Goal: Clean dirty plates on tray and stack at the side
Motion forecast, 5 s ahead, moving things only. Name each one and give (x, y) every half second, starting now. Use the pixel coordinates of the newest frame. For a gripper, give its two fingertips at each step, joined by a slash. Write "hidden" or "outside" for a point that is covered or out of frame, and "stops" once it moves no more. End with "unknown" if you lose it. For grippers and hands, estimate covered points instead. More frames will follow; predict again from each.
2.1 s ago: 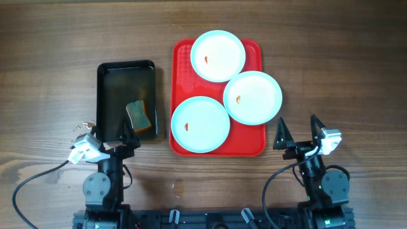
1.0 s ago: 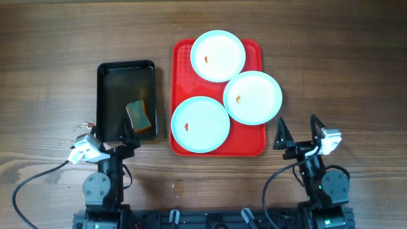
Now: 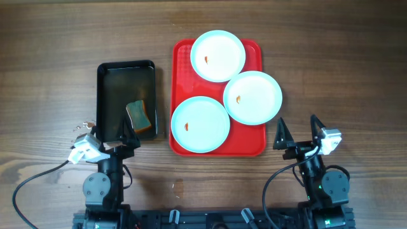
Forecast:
robot's left gripper: (97, 126)/(124, 116) (97, 126)/(124, 116) (97, 126)/(124, 116) (97, 126)/(124, 116) (97, 126)/(124, 116) (98, 126)/(124, 116) (110, 115)/(136, 115) (103, 109)/(132, 98) (125, 113)/(149, 100) (138, 119)/(148, 114) (134, 112)/(144, 108)
robot's right gripper: (281, 118)/(311, 116) (281, 118)/(311, 116) (281, 118)/(311, 116) (281, 118)/(311, 116) (281, 118)/(311, 116) (279, 119)/(307, 116) (264, 122)/(289, 113) (256, 83)/(284, 84) (244, 99)/(266, 101) stops

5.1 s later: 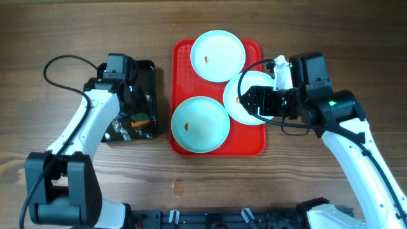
green and orange sponge: (138, 113) (135, 116) (135, 118) (135, 120) (139, 117) (139, 118) (142, 112) (166, 107) (184, 115) (192, 122) (195, 126)
robot's left gripper: (129, 111)/(145, 105) (138, 111)/(138, 111) (127, 110)/(142, 106) (137, 117)/(137, 117) (126, 111)/(141, 108) (137, 117)/(138, 117) (134, 100)/(134, 100) (168, 108)/(168, 108) (185, 116)/(185, 116) (194, 120)/(194, 120) (197, 126)/(197, 126)
robot's right gripper: (241, 100)/(263, 100) (241, 100)/(263, 100) (241, 100)/(263, 100) (241, 100)/(264, 100) (241, 100)/(264, 100) (241, 99)/(264, 100) (242, 109)/(256, 110) (227, 121)/(239, 121) (225, 129)/(231, 129) (228, 131)/(229, 132) (228, 130)/(229, 130)

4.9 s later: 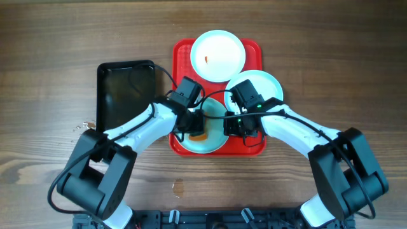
light blue plate: (202, 125) (202, 125) (203, 126) (210, 124) (216, 111) (215, 103) (211, 103) (211, 105) (243, 95) (282, 85) (298, 87)
green and orange sponge: (197, 126) (185, 125) (165, 116) (135, 111) (127, 119) stops
robot's left gripper: (198, 126)/(198, 126) (177, 125)/(177, 125) (166, 117)/(166, 117) (128, 102)/(128, 102) (122, 117)/(123, 116) (110, 123)/(137, 110) stops
robot's right gripper: (228, 131)/(228, 131) (229, 131)/(229, 131) (230, 133)/(230, 133) (238, 124)/(238, 124) (253, 101)/(253, 100) (235, 100)/(235, 100) (238, 97)/(238, 97) (236, 99)/(236, 99) (251, 99)/(251, 99) (335, 98)/(335, 98) (341, 93)/(348, 104)

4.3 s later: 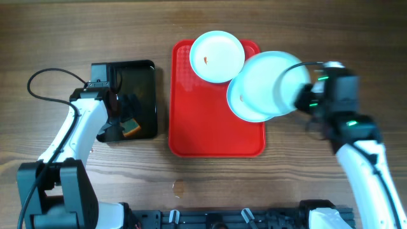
light blue plate: (275, 84) (291, 86) (308, 89) (321, 90) stops
light blue plate: (256, 95) (256, 95) (256, 95) (256, 95) (251, 98) (242, 106) (219, 122) (212, 125) (214, 121) stops
robot's left gripper: (110, 123)/(138, 110) (110, 123)/(138, 110) (110, 123)/(138, 110) (110, 123)/(138, 110) (110, 123)/(138, 110) (110, 123)/(138, 110) (110, 123)/(138, 110) (125, 125)/(150, 110) (122, 120)/(141, 108) (124, 126)/(131, 121) (131, 112)/(131, 112)
robot's right gripper: (309, 92)/(309, 92) (346, 104)/(348, 107) (297, 92)/(307, 99) (278, 98)/(290, 100) (279, 99)/(281, 100) (269, 106)/(269, 106) (246, 115)/(254, 117) (239, 114)/(246, 113) (240, 121)/(241, 121) stops

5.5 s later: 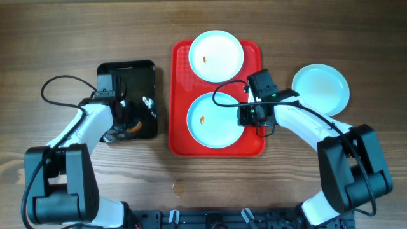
light blue plate: (216, 120) (216, 120) (215, 120) (213, 121) (212, 121) (219, 116) (227, 112) (233, 99) (239, 89) (238, 89) (235, 91)
green and orange sponge: (131, 120) (153, 106) (199, 109) (195, 117) (188, 123) (164, 117) (141, 111) (137, 112) stops
robot's left gripper: (132, 121)/(132, 121) (153, 104)/(153, 104) (208, 112)/(208, 112) (206, 120)/(206, 120) (182, 121)/(182, 121) (168, 108)/(168, 108) (137, 104)/(137, 104) (136, 115)/(138, 114) stops
robot's right gripper: (243, 119)/(243, 119) (243, 119)/(243, 119) (243, 119)/(243, 119) (243, 120)/(243, 120) (237, 122)/(237, 122) (244, 119)/(244, 119) (252, 112)/(252, 112) (257, 93)/(258, 93) (265, 88)/(265, 88) (261, 87)/(261, 87) (258, 88)/(259, 88)

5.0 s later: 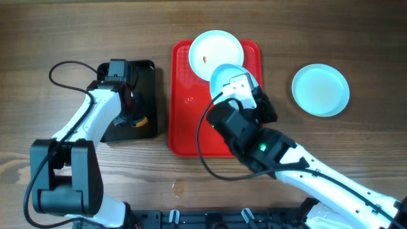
light blue plate: (235, 91) (284, 86) (320, 86) (324, 91) stops
light blue plate: (216, 56) (216, 56) (216, 56) (216, 56) (216, 56) (218, 70) (221, 90) (222, 97) (221, 99) (220, 104) (220, 105)
robot's left gripper: (137, 115)/(138, 114) (137, 115)/(138, 114) (138, 115)/(139, 114) (139, 115)/(140, 115) (131, 111)/(150, 104) (130, 116)/(149, 109) (130, 116)/(149, 109) (130, 114)/(149, 107) (130, 114)/(149, 106) (134, 110)/(151, 104) (143, 119)/(143, 119)
robot's right gripper: (258, 88)/(259, 88) (303, 82)/(303, 82) (345, 105)/(347, 108) (282, 73)/(293, 75) (237, 60)/(250, 57) (242, 67)/(243, 67) (251, 98)/(251, 98) (244, 89)/(252, 89) (247, 95)/(248, 95) (247, 109)/(247, 109) (246, 107)/(247, 107)

